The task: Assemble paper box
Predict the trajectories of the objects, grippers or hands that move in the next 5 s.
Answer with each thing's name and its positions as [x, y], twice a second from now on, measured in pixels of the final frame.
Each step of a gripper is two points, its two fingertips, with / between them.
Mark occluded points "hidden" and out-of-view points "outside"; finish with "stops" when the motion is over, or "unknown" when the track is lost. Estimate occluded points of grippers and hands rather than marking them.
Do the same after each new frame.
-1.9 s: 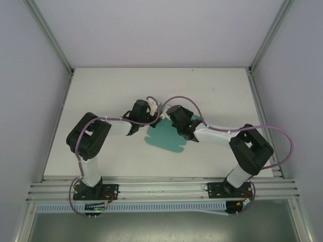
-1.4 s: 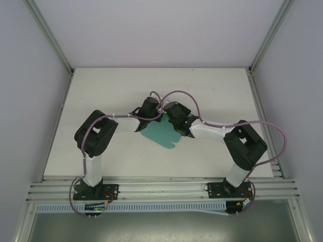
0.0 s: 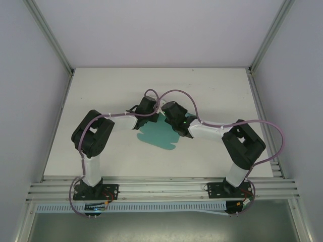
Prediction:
teal paper box: [164, 126] [161, 125] [160, 124] [162, 122] [164, 119] [164, 119] [163, 119] [160, 120] stops
robot's left gripper: [151, 109]/[156, 110] [149, 112]/[149, 112] [149, 110]/[150, 110] [157, 107]/[158, 107] [159, 108]/[159, 108] [160, 109]/[160, 109] [158, 110]/[159, 110] [153, 109]/[158, 109] [153, 105]/[157, 106] stops
robot's right gripper: [173, 107]/[173, 107] [170, 108]/[170, 108] [169, 112]/[183, 99] [178, 115]/[191, 108] [177, 109]/[188, 104] [180, 109]/[181, 109] [180, 110]/[180, 110] [176, 110]/[177, 110] stops

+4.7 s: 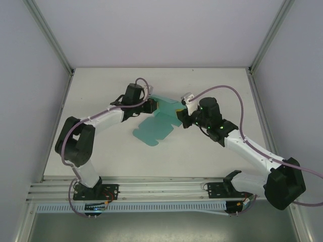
robot's left gripper: [155, 103]/[156, 103] [154, 104]/[155, 104] [152, 103]/[152, 103] [146, 102]/[154, 100] [144, 99]/[154, 100] [146, 99]/[151, 100] [151, 100]/[151, 100] [150, 101]/[151, 101] [147, 101]/[152, 102] [151, 105]/[156, 106] [151, 101]/[153, 102]
robot's right gripper: [176, 110]/[176, 109] [176, 109]/[176, 109] [174, 108]/[174, 108] [172, 108]/[172, 108] [171, 109]/[171, 109] [171, 110]/[171, 110] [171, 110]/[171, 110] [172, 110]/[172, 109] [170, 111]/[170, 111] stops

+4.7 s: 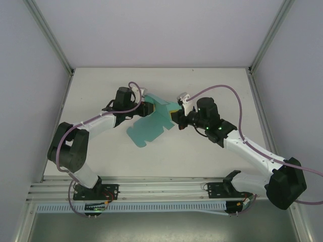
robot's left gripper: [151, 105]/[154, 105] [153, 102]/[154, 102] [154, 102]/[154, 103] [153, 102]/[153, 102] [138, 103]/[139, 103] stops
robot's right gripper: [169, 111]/[170, 111] [170, 110]/[170, 110] [172, 110]/[172, 110] [173, 109]/[174, 109] [174, 102]/[187, 95] [170, 99]/[183, 92] [164, 102]/[177, 95] [169, 94]/[186, 87] [163, 99]/[178, 93] [168, 91]/[186, 92] [185, 105]/[204, 105]

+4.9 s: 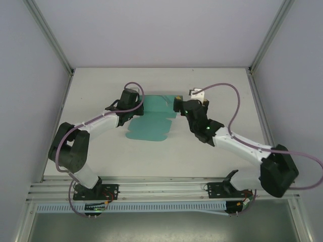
teal paper box: [152, 116] [153, 115] [154, 114] [155, 114] [157, 115] [156, 116] [152, 117] [149, 117] [148, 120] [147, 121] [150, 122]
robot's left gripper: [139, 104]/[140, 104] [142, 100]/[143, 100] [141, 100]/[142, 100] [142, 102]/[142, 102] [143, 102]/[144, 102] [145, 102]/[146, 102] [144, 101]/[145, 101] [143, 100]/[144, 100] [141, 102]/[142, 103] [144, 100]/[145, 101] [148, 104]/[149, 104]
robot's right gripper: [180, 97]/[199, 98] [182, 116]/[200, 115] [173, 107]/[191, 105] [167, 105]/[185, 105] [171, 104]/[190, 104] [205, 98]/[224, 100] [179, 105]/[193, 104] [164, 109]/[175, 106] [162, 116]/[172, 112] [164, 118]/[174, 113] [174, 112]/[187, 106]

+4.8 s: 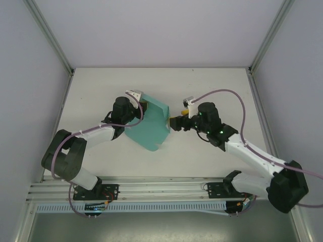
teal paper box: [148, 121] [152, 125] [156, 128] [157, 130] [158, 130] [158, 129] [156, 121] [156, 118] [152, 118] [150, 118] [153, 117]
robot's left gripper: [145, 101]/[146, 101] [152, 110]/[153, 110] [154, 111]/[155, 111] [155, 111]/[156, 112] [155, 111]/[156, 112] [155, 110]/[156, 110] [147, 103]/[148, 103] [146, 100]/[147, 101] [146, 100]/[147, 101] [144, 101]/[144, 101] [141, 101]/[142, 101]
robot's right gripper: [169, 117]/[181, 111] [168, 98]/[180, 94] [156, 105]/[166, 105] [156, 107]/[166, 107] [157, 109]/[166, 108] [157, 107]/[167, 106] [176, 99]/[192, 98] [194, 106]/[205, 107] [167, 114]/[174, 110] [161, 115]/[169, 108] [160, 108]/[165, 105]

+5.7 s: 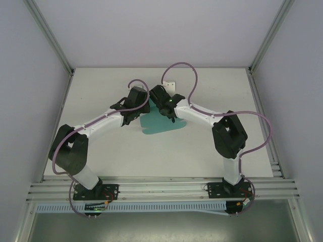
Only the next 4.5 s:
teal paper box: [160, 114] [164, 115] [164, 112] [165, 111] [165, 109] [163, 111] [161, 112] stops
robot's right gripper: [173, 97]/[174, 96] [176, 100]/[177, 100] [173, 97]/[175, 97] [175, 96]/[176, 96] [177, 93]/[177, 93] [174, 96]/[179, 95] [173, 99]/[191, 93] [185, 98]/[197, 95] [172, 100]/[181, 96] [166, 102]/[173, 99]

